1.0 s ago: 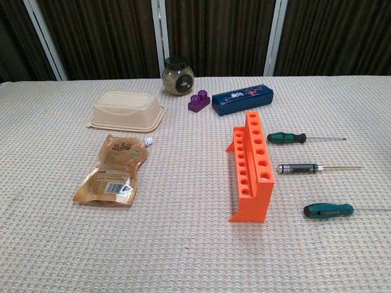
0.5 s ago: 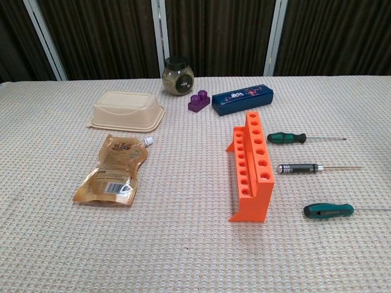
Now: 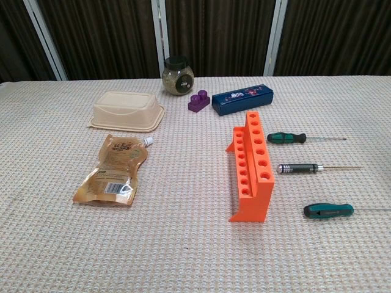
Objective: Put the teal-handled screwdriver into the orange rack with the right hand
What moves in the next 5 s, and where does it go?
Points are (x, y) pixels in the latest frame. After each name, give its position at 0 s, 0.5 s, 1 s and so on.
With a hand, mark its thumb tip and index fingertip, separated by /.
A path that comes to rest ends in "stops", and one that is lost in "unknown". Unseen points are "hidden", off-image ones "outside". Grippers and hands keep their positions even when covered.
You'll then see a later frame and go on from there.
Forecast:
teal-handled screwdriver: (341, 211) (341, 211) (341, 211) (341, 211) (341, 211) (341, 211) (337, 207) (334, 176) (321, 133) (300, 77) (264, 66)
right robot hand: outside (390, 156)/(387, 125) (351, 191)/(335, 163) (330, 215)/(312, 191) (331, 218)/(316, 198) (328, 221)/(314, 203) (324, 219)/(310, 204) (327, 184)/(316, 168) (326, 129)/(313, 112) (312, 60)/(298, 48) (273, 49)/(261, 38)

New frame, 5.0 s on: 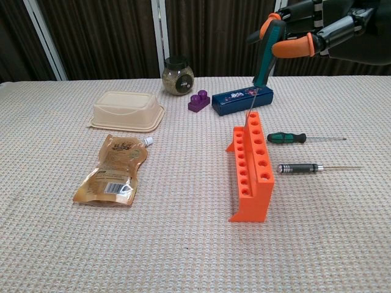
teal-handled screwdriver: (264, 66) (261, 84) (269, 81) (273, 84) (271, 97) (267, 112) (260, 124) (258, 128) stops
right robot hand: (273, 49)/(261, 38) (268, 71)/(258, 59) (275, 67)/(265, 55) (279, 70)/(269, 58) (277, 83)/(267, 71) (272, 99)/(263, 87) (263, 114)/(254, 101) (261, 119)/(251, 106) (261, 118)/(245, 101) (282, 99)/(262, 76) (360, 48)/(350, 24)

